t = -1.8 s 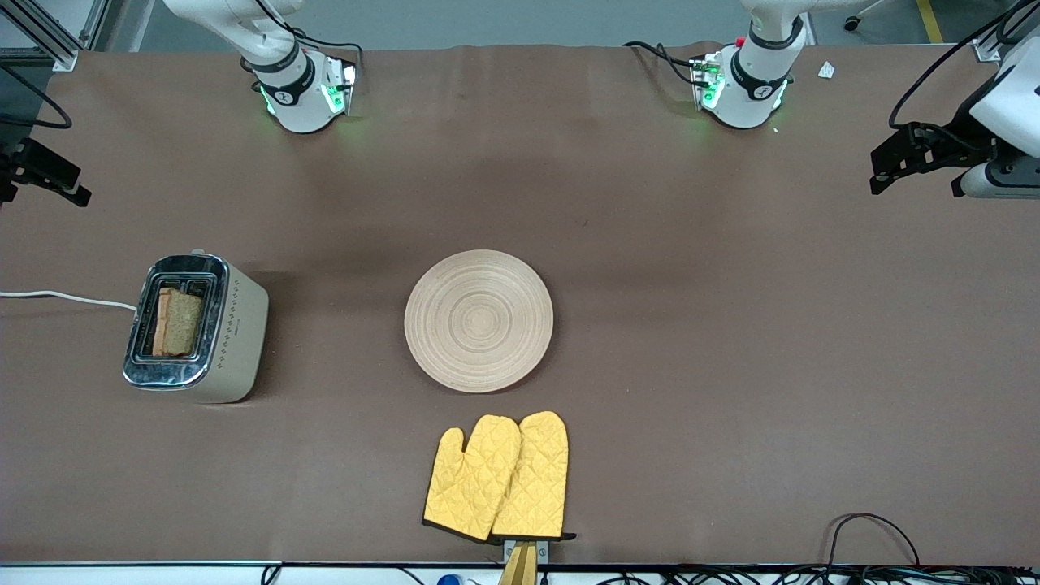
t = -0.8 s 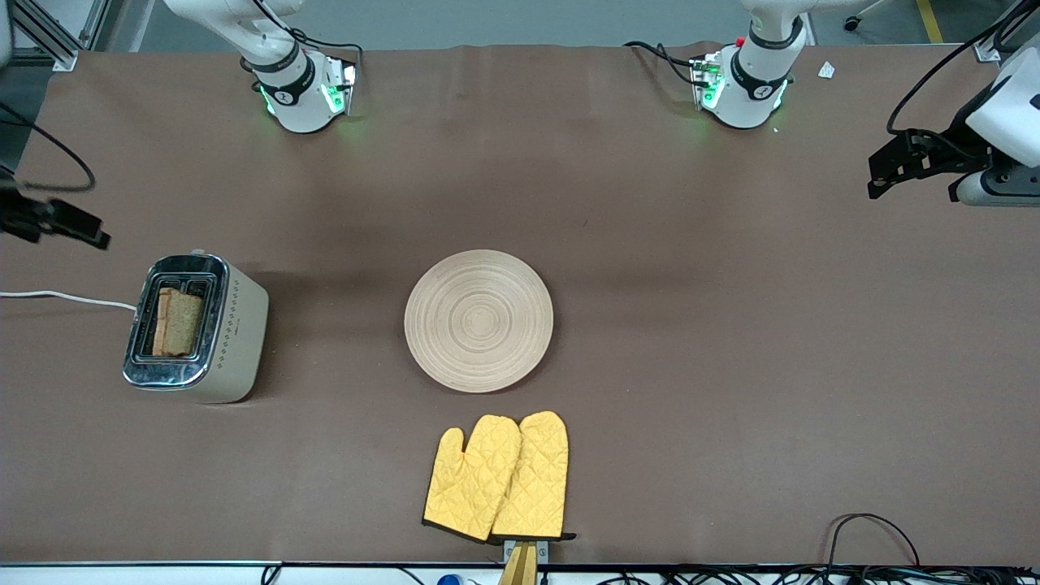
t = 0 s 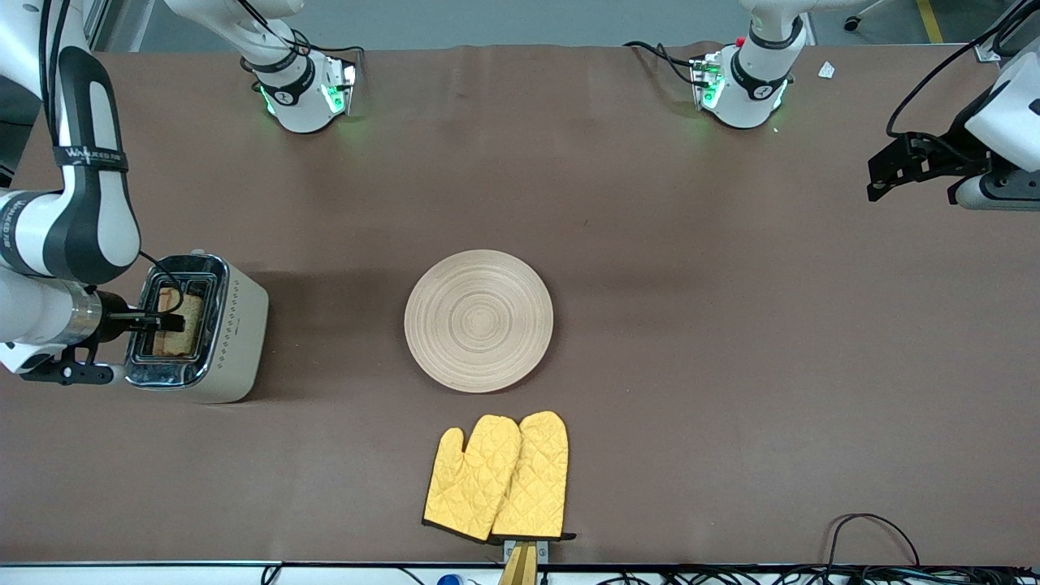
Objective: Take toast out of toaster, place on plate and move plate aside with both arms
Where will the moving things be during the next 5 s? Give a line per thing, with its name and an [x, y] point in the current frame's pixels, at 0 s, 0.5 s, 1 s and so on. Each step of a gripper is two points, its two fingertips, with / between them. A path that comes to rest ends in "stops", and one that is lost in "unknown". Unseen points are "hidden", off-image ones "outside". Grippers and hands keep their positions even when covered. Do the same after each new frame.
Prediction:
slice of toast: [184, 322] [174, 318] [182, 295] [299, 296] [420, 315] [478, 328] [466, 335] stops
robot's left gripper: [872, 196]/[946, 198] [867, 204]/[939, 207] [870, 207]/[942, 210] [873, 206]/[945, 209] [860, 226]/[930, 229] [808, 257]/[869, 264] [687, 276]/[735, 289] [583, 306]/[620, 319] [551, 323]/[569, 330] [541, 321]/[554, 326] [537, 321]/[541, 322]
robot's right gripper: [136, 322]/[179, 325] [159, 324]/[165, 324] [128, 281]/[132, 281] [281, 285]/[284, 285] [427, 311]/[430, 311] [465, 323]/[475, 324] [364, 347]/[404, 353] [148, 315]/[201, 315] [41, 233]/[107, 232] [15, 198]/[85, 198] [1, 209]/[74, 209]

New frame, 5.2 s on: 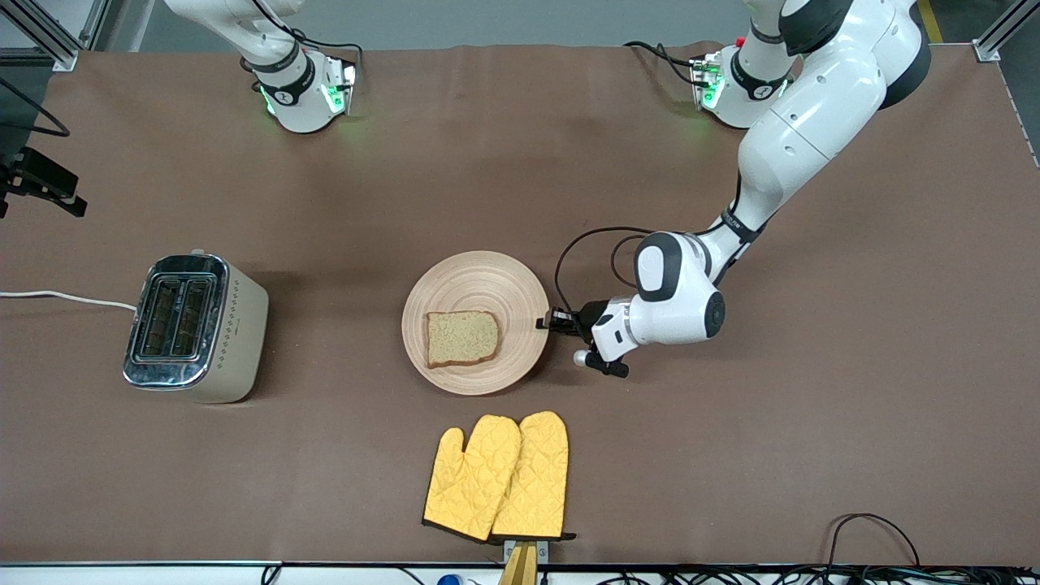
slice of toast: [460, 338] [497, 369] [605, 394] [709, 385] [741, 355] stops
round wooden plate: [474, 323] [514, 352] [623, 377] [729, 367] [759, 341] stops
robot's left gripper: [536, 324]/[540, 325] [573, 360]/[575, 361] [696, 379]/[698, 380] [802, 369]/[803, 370] [826, 340]/[827, 341] [835, 341]/[843, 348] [836, 365]/[859, 374] [842, 351]/[887, 356] [822, 299]/[884, 301] [855, 237]/[928, 237] [848, 212]/[920, 212]

